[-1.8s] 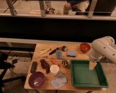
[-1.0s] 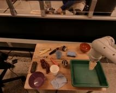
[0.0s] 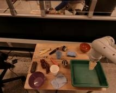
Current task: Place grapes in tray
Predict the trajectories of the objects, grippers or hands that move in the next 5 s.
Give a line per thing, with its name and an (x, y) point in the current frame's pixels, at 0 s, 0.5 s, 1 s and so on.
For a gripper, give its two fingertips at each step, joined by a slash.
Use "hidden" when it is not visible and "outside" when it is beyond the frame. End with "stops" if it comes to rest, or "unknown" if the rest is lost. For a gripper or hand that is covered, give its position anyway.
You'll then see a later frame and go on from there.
robot's right gripper: (91, 68)/(87, 55) (91, 68)/(87, 55) (90, 68)/(86, 55) (79, 66)/(75, 53) (68, 67)/(62, 54) (66, 68)/(59, 55) (65, 68)/(57, 55) (52, 67)/(43, 56) (44, 66)/(33, 55) (42, 64)/(33, 54) (40, 65)/(31, 55)

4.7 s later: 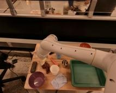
robot's right gripper: (42, 64)/(32, 54) (38, 66)/(28, 56) (39, 66)/(30, 56) (43, 65)/(34, 55) (44, 66)/(36, 57) (44, 66)/(37, 57) (46, 66)/(39, 57) (47, 67)/(40, 58) (47, 67)/(41, 59) (48, 68)/(42, 59) (48, 68)/(42, 60)

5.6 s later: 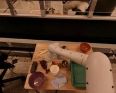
bunch of dark red grapes: (45, 66) (45, 66) (45, 65) (45, 66) (45, 64) (45, 60) (47, 56) (55, 54) (66, 55) (77, 58) (85, 61)
robot's right gripper: (47, 68)/(42, 61) (44, 65)/(43, 64) (44, 65)/(44, 64) (44, 65)/(44, 64) (43, 62)/(43, 62) (43, 58)/(42, 58) (47, 54)/(47, 53) (55, 52)/(55, 51) (66, 53)/(66, 52) (78, 55)/(78, 54) (85, 57)/(85, 56)

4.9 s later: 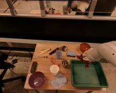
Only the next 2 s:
bunch of dark red grapes: (84, 60) (88, 62) (88, 62) (87, 65) (84, 71)
robot's right gripper: (84, 57)/(84, 56) (88, 58)/(88, 57) (88, 62)/(88, 54) (89, 65)/(88, 51) (89, 65)/(88, 51)

